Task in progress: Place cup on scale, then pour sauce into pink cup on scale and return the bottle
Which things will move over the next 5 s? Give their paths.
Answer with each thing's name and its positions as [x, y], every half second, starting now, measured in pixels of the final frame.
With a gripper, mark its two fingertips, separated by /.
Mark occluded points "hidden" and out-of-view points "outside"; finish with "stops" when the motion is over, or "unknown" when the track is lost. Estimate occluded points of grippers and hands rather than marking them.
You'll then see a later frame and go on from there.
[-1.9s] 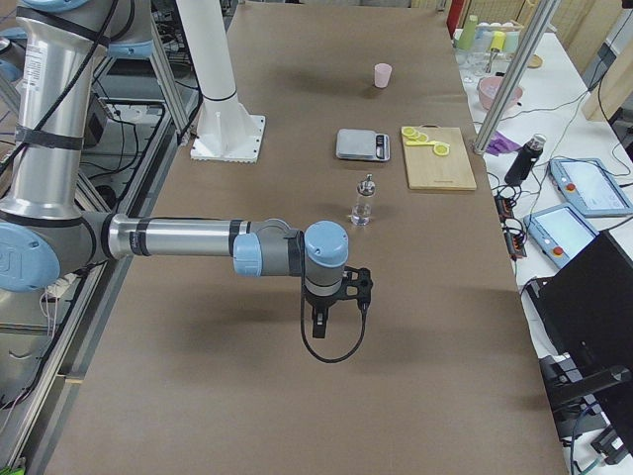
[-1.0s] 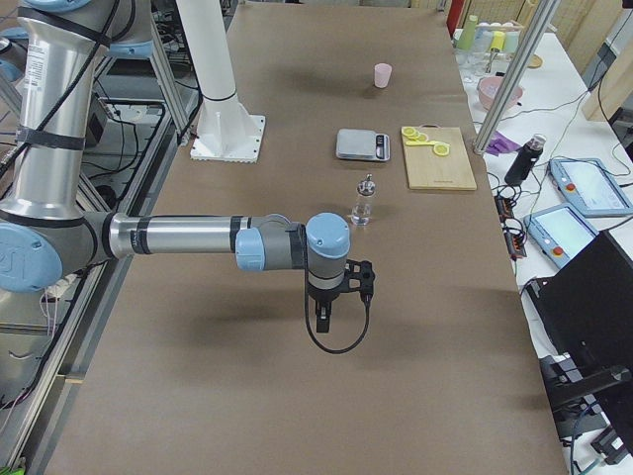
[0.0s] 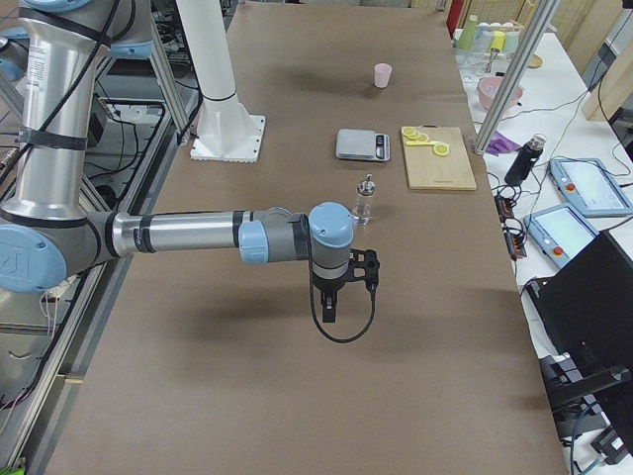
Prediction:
pink cup: [383, 75] [383, 75] [383, 75] [383, 75] [383, 75] [383, 75] [383, 75] [384, 76] [386, 77] [380, 93] [368, 123]
robot's left gripper: outside outside outside [385, 3]/[380, 10] [386, 35]/[382, 43] [387, 54]/[383, 63] [385, 66]/[381, 73] [384, 71]/[383, 71] [388, 67]/[388, 68] [376, 87]/[376, 88] [366, 117]/[366, 118]
robot's right gripper: [329, 284]/[329, 317] [340, 275]/[342, 307] [344, 272]/[347, 304] stops

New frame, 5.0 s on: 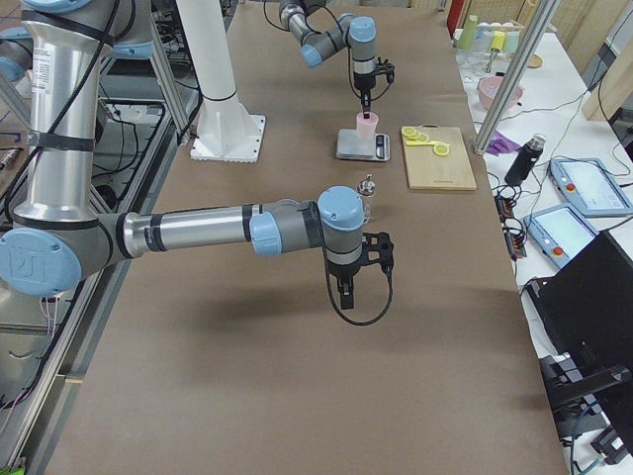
robot's left gripper: [365, 119]/[365, 120] [364, 124]/[364, 124] [363, 124]/[363, 125] [363, 124]/[363, 125] [363, 110]/[363, 120] [375, 71]/[371, 82] [391, 28]/[385, 40] outside/[385, 6] outside stops
robot's right gripper: [344, 272]/[347, 304] [344, 271]/[348, 304] [344, 272]/[347, 304] [344, 272]/[347, 304] [346, 270]/[350, 302] [354, 257]/[362, 288] [359, 233]/[376, 259] [356, 228]/[374, 253] [350, 222]/[368, 242] [346, 219]/[368, 237] [348, 215]/[370, 231]

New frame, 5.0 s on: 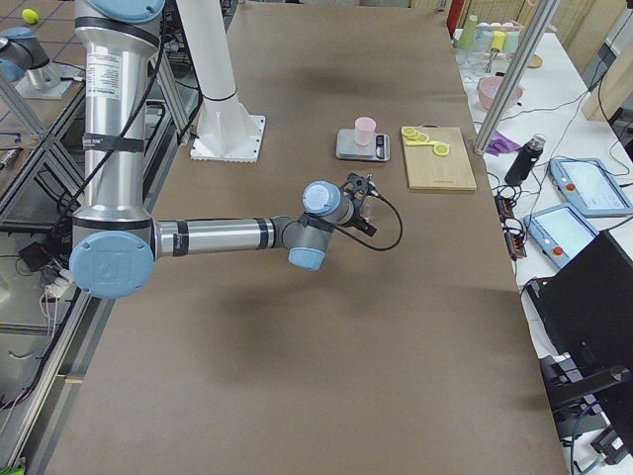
clear glass sauce bottle with metal spout: [363, 202] [363, 202] [363, 202] [363, 202] [363, 202] [363, 202] [363, 202] [364, 201] [366, 200] [368, 198] [373, 191]
robot's right gripper: [348, 214]/[370, 230] [346, 207]/[366, 223] [351, 207]/[371, 222] [353, 205]/[372, 220] [353, 202]/[373, 216] [353, 202]/[373, 217] [352, 201]/[372, 215] [355, 203]/[370, 213] [358, 201]/[372, 211] [361, 202]/[375, 212] [369, 196]/[383, 205]

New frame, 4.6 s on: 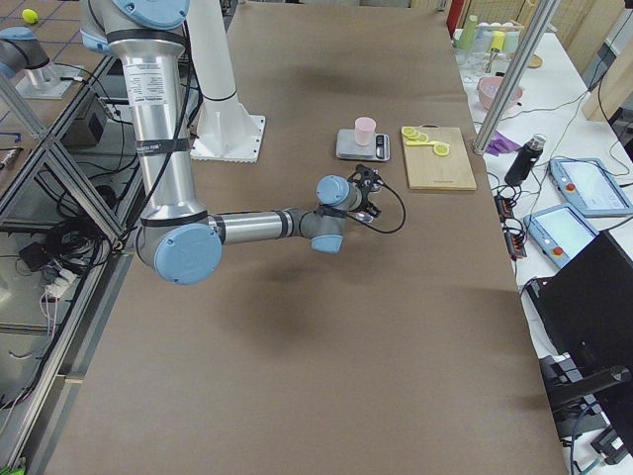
clear glass sauce bottle with metal spout: [369, 198] [375, 189] [380, 179] [377, 169] [374, 164] [370, 158] [366, 151] [364, 146] stops
robot's left gripper: outside outside outside outside outside outside/[356, 1] outside/[353, 1] stops
robot's right gripper: [362, 201]/[376, 211] [371, 193]/[385, 203] [374, 184]/[388, 193] [370, 174]/[384, 182] [369, 171]/[383, 176] [365, 165]/[379, 167] [361, 159]/[376, 159] [358, 152]/[373, 150] stops

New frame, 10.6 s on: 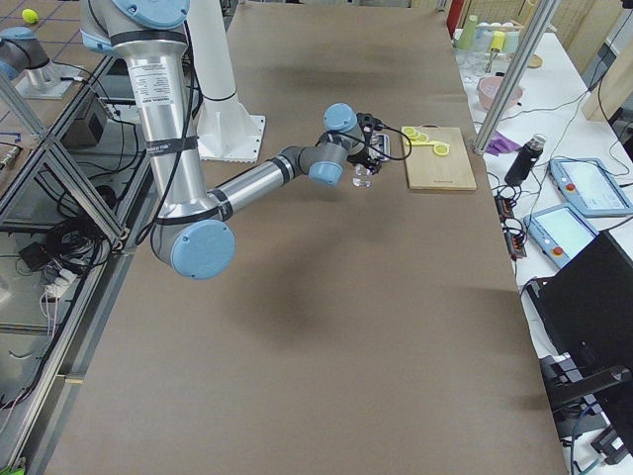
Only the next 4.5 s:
clear glass sauce bottle with metal spout: [366, 160] [366, 174] [366, 187] [366, 191] [367, 195] stops
robot's right gripper: [358, 166]/[374, 173] [359, 184]/[374, 192] [358, 191]/[373, 199] [358, 195]/[373, 203] [358, 198]/[373, 207] [359, 199]/[375, 207] [360, 202]/[375, 210] [360, 202]/[375, 210] [357, 199]/[377, 210] [356, 199]/[378, 210]

